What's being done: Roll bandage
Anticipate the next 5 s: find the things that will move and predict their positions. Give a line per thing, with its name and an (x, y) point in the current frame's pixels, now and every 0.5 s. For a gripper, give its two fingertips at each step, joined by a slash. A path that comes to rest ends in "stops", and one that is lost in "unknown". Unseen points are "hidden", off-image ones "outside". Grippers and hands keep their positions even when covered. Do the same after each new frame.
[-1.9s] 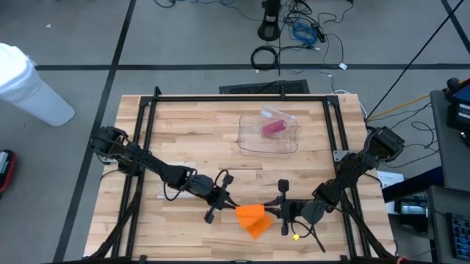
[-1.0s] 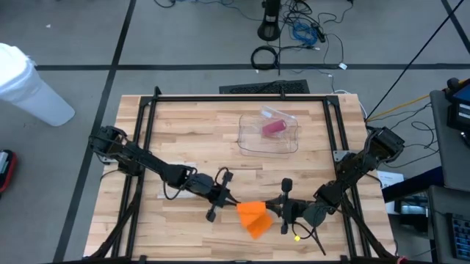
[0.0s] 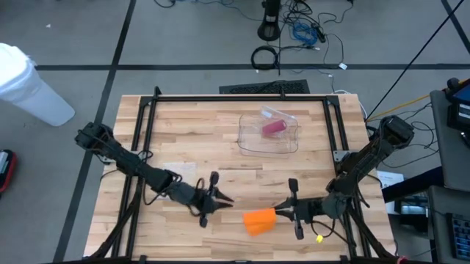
orange bandage: (259, 221) (256, 213) (255, 210) (255, 207) (254, 205) (253, 202) (252, 202) (252, 199) (252, 197) (252, 197) (252, 205)
robot's left gripper: (234, 201)/(233, 205) (238, 204)/(237, 209) (239, 200)/(239, 205) (238, 193)/(238, 199) (240, 197)/(240, 203) (242, 190)/(242, 197) (243, 196)/(243, 197) (242, 189)/(242, 190) (241, 193)/(241, 193) (241, 193)/(241, 193) (240, 186)/(240, 187)
robot's right gripper: (269, 211)/(269, 211) (264, 201)/(264, 201) (264, 198)/(264, 198) (264, 196)/(264, 196) (263, 194)/(263, 194) (261, 191)/(261, 191) (260, 192)/(260, 191) (275, 201)/(275, 193) (266, 203)/(268, 194) (258, 204)/(259, 197) (255, 220)/(255, 220)

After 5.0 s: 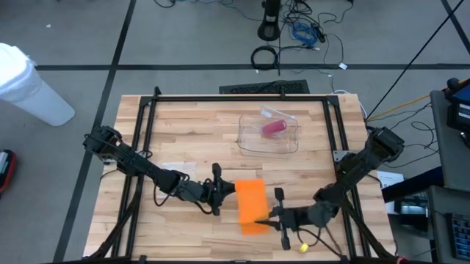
orange bandage: (252, 205) (250, 194) (251, 196) (251, 200) (251, 199) (251, 198) (251, 198) (252, 199) (252, 199) (252, 196) (254, 192)
robot's left gripper: (240, 186)/(240, 187) (240, 192)/(240, 192) (239, 176)/(239, 176) (240, 181)/(240, 182) (240, 182)/(240, 183) (239, 185)/(239, 186) (240, 188)/(240, 189) (242, 194)/(242, 195) (242, 196)/(242, 197) (240, 204)/(240, 205) (238, 204)/(238, 204)
robot's right gripper: (255, 220)/(255, 220) (257, 192)/(257, 192) (251, 219)/(251, 219) (249, 219)/(249, 219) (251, 215)/(251, 212) (260, 220)/(261, 210) (269, 211)/(272, 202) (259, 206)/(261, 197) (258, 196)/(258, 196) (260, 178)/(260, 178) (265, 170)/(265, 170)

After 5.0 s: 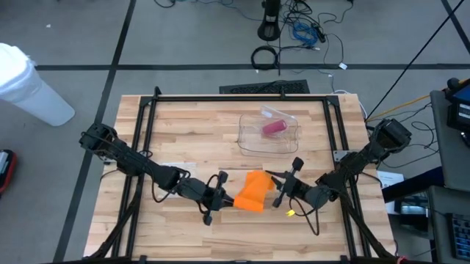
orange bandage: (254, 192) (255, 190) (256, 192) (259, 190) (260, 188) (259, 177) (255, 192) (254, 197) (253, 196) stops
robot's left gripper: (238, 204)/(238, 204) (240, 199)/(240, 200) (243, 190)/(243, 190) (244, 185)/(244, 186) (246, 183)/(246, 183) (246, 177)/(246, 177) (243, 190)/(243, 191) (241, 198)/(241, 198) (241, 196)/(241, 196) (242, 193)/(242, 194) (244, 181)/(244, 182)
robot's right gripper: (265, 170)/(265, 170) (264, 175)/(264, 175) (264, 197)/(264, 197) (262, 208)/(261, 203) (264, 201)/(266, 190) (276, 216)/(278, 202) (272, 199)/(275, 187) (272, 198)/(274, 189) (265, 200)/(265, 194) (264, 196)/(264, 196) (266, 221)/(266, 221)

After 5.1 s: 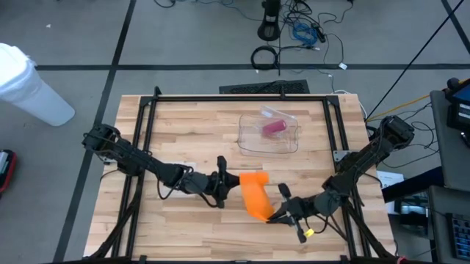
orange bandage: (255, 192) (254, 186) (254, 188) (253, 188) (251, 191) (247, 177) (248, 185) (249, 199) stops
robot's left gripper: (245, 180)/(244, 180) (242, 168)/(242, 169) (239, 174)/(239, 175) (238, 169)/(238, 170) (240, 173)/(240, 173) (239, 174)/(239, 175) (238, 185)/(237, 185) (241, 196)/(241, 197) (241, 199)/(241, 200) stops
robot's right gripper: (266, 221)/(266, 221) (264, 224)/(264, 224) (266, 215)/(266, 215) (264, 225)/(264, 225) (258, 225)/(258, 224) (261, 228)/(263, 216) (269, 210)/(274, 201) (262, 216)/(263, 206) (257, 211)/(257, 202) (253, 208)/(253, 208) (257, 207)/(257, 207)

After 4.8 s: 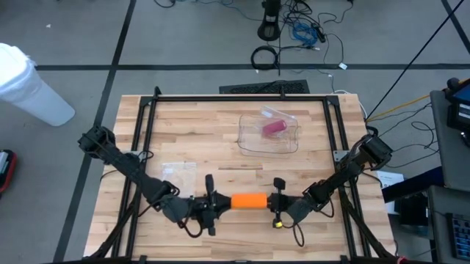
robot's left gripper: (240, 201)/(240, 202) (239, 195)/(239, 196) (239, 196)/(239, 197) (240, 196)/(240, 197) (238, 191)/(238, 192) (238, 188)/(238, 188) (239, 194)/(239, 195) (235, 204)/(235, 205) (235, 202)/(235, 203) (236, 200)/(236, 201) (235, 208)/(235, 208)
robot's right gripper: (257, 202)/(257, 202) (259, 217)/(259, 215) (262, 215)/(263, 204) (250, 207)/(249, 201) (252, 217)/(252, 217) (257, 224)/(257, 224) (255, 214)/(255, 214) (252, 202)/(252, 202) (252, 217)/(252, 206) (242, 210)/(242, 209) (246, 185)/(246, 185)

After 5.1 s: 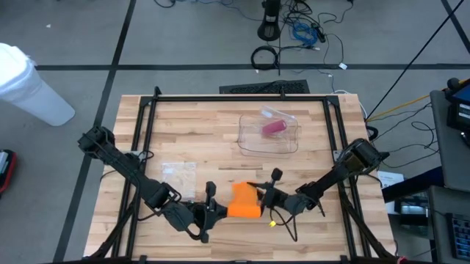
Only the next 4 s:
orange bandage: (245, 202) (242, 205) (242, 210) (244, 214) (248, 212) (252, 208) (254, 201) (253, 191) (252, 194)
robot's left gripper: (234, 211)/(234, 212) (228, 218)/(228, 219) (229, 215)/(228, 216) (230, 209)/(230, 210) (234, 199)/(234, 200) (239, 199)/(239, 200) (244, 195)/(244, 195) (244, 188)/(244, 189) (242, 191)/(242, 192)
robot's right gripper: (247, 182)/(247, 182) (252, 178)/(252, 178) (252, 193)/(252, 193) (254, 225)/(254, 225) (249, 227)/(248, 223) (252, 229)/(251, 219) (255, 208)/(254, 207) (256, 216)/(257, 207) (267, 218)/(271, 204)

